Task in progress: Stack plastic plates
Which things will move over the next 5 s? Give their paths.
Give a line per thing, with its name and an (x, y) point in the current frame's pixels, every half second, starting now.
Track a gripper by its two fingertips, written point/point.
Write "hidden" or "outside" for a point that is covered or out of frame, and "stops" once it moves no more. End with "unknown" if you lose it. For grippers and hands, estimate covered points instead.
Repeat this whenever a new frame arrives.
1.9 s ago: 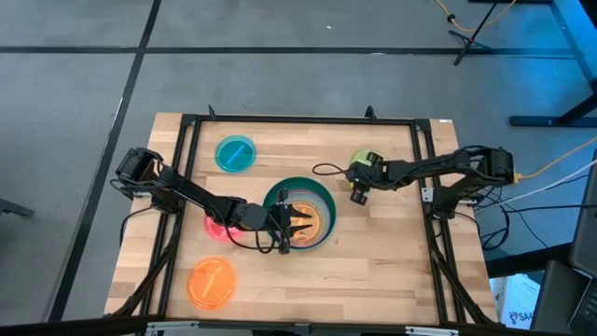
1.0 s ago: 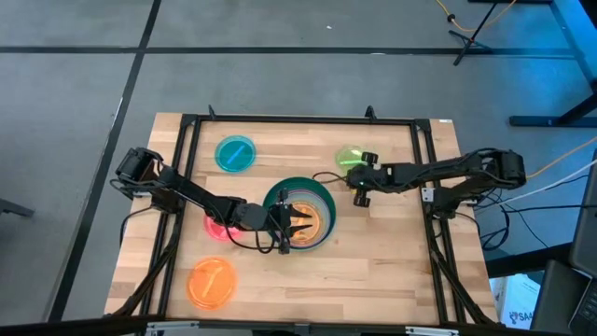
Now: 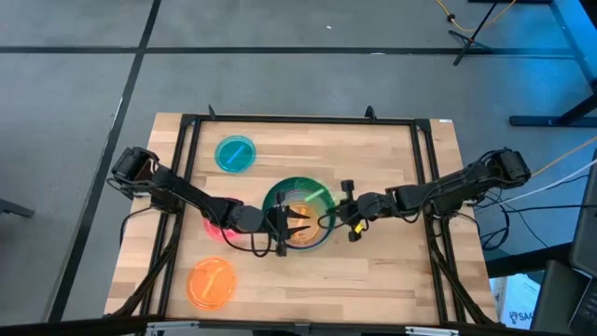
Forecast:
translucent green plate: (312, 197) (304, 208) (303, 215) stops
robot's left gripper: (309, 219)/(310, 227) (303, 218)/(304, 226) (301, 215)/(302, 223) (300, 216)/(301, 224) (297, 214)/(298, 222) (293, 206)/(295, 217) (256, 221)/(261, 230) (237, 231)/(243, 239) (242, 226)/(247, 234) (245, 223)/(250, 231) (240, 224)/(245, 233)
robot's right gripper: (326, 210)/(326, 210) (318, 225)/(318, 225) (317, 234)/(317, 234) (314, 234)/(313, 231) (326, 233)/(323, 222) (347, 228)/(345, 218) (355, 226)/(353, 215) (356, 223)/(355, 212) stops

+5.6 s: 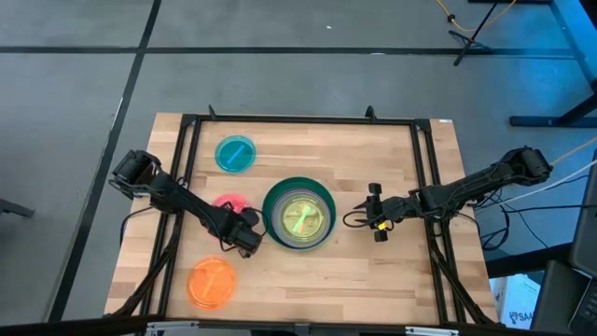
translucent pink plate: (229, 216) (232, 206) (240, 200) (267, 196) (296, 203) (305, 210) (304, 211) (302, 212) (302, 213) stops
robot's left gripper: (241, 226)/(243, 229) (244, 220)/(244, 220) (245, 214)/(245, 214) (269, 209)/(269, 210) (299, 223)/(299, 223) (303, 231)/(303, 231) (300, 232)/(300, 232) (299, 227)/(299, 228) (293, 233)/(294, 239) (272, 210)/(274, 217) (247, 189)/(249, 196)

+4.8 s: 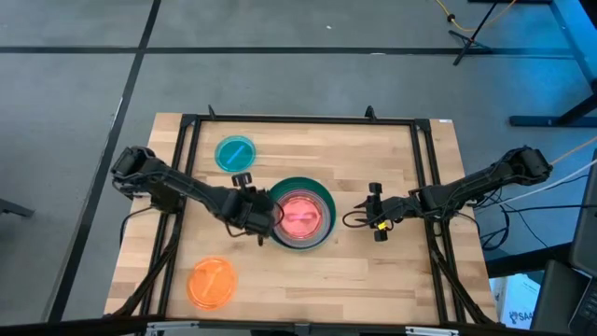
translucent blue plate: (235, 154) (235, 154) (235, 154) (235, 154) (234, 151) (245, 156) (278, 170) (287, 189) (296, 207) (298, 211) (298, 215)
robot's left gripper: (257, 194)/(259, 201) (236, 182)/(238, 188) (237, 173)/(238, 179) (236, 167)/(238, 173) (237, 172)/(237, 172) (250, 173)/(250, 173) (276, 188)/(276, 188) (289, 215)/(289, 215) (294, 228)/(294, 229) (295, 227)/(295, 227) (289, 226)/(288, 232)

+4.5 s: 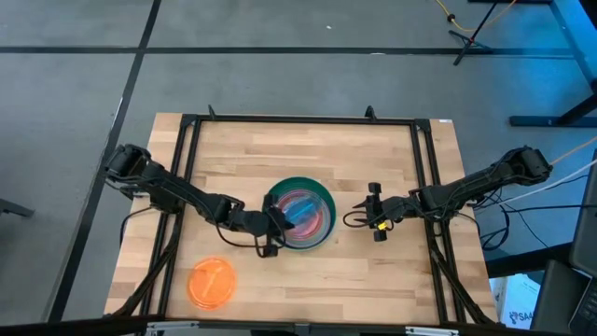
translucent orange plate: (212, 283) (212, 283) (212, 283) (212, 283) (212, 283) (212, 283) (221, 284) (259, 267) (280, 242) (296, 215) (298, 217)
robot's left gripper: (295, 227)/(295, 227) (289, 226)/(288, 232) (261, 235)/(262, 240) (231, 249)/(231, 255) (216, 257)/(217, 262) (216, 258)/(217, 263) (218, 262)/(218, 263) (246, 250)/(246, 250) (276, 206)/(276, 206) (279, 200)/(280, 201) (278, 200)/(280, 206)

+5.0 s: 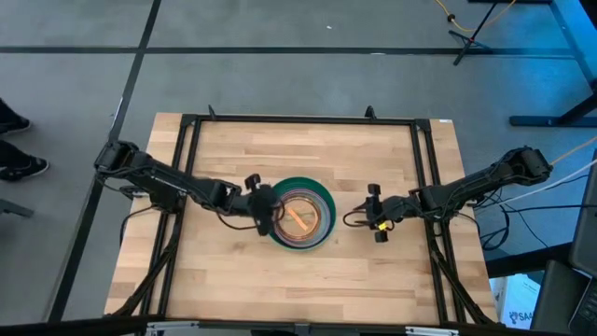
robot's left gripper: (278, 200)/(280, 206) (268, 194)/(269, 199) (248, 186)/(249, 188) (248, 190)/(248, 192) (246, 185)/(246, 185) (246, 186)/(246, 187) (245, 187)/(245, 188) (236, 182)/(236, 183) stops
robot's right gripper: (354, 220)/(353, 210) (356, 224)/(355, 214) (356, 218)/(355, 211) (357, 217)/(357, 216) (372, 195)/(372, 195) (376, 188)/(376, 188) stops

